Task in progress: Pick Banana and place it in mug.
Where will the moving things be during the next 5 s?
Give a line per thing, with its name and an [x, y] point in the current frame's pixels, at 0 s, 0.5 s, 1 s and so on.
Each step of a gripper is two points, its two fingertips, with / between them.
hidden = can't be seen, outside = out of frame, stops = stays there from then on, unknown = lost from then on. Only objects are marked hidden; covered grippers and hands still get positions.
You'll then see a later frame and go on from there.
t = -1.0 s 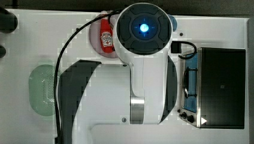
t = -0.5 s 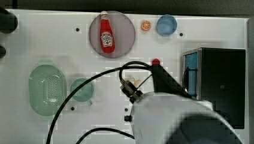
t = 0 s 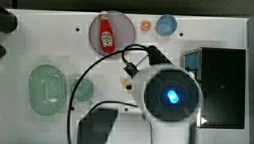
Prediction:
peeled yellow toy banana: [129, 85] hidden [129, 85] [129, 85] hidden hidden hidden hidden hidden hidden [71, 96]
gripper: [153, 93]/[134, 73] [142, 99]/[126, 88] [144, 88]/[129, 81] [142, 88]/[127, 82] [138, 89]/[124, 83] [135, 85]/[128, 82] [135, 86]/[127, 84] [141, 88]/[132, 84] [129, 77]/[117, 71] [90, 89]/[81, 83] [80, 97]/[72, 91]

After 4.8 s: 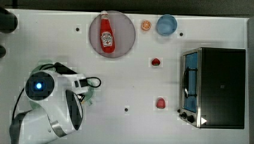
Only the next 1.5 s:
gripper: [79, 94]/[70, 88] [82, 96]/[73, 90] [89, 97]/[76, 86] [88, 94]/[74, 80]

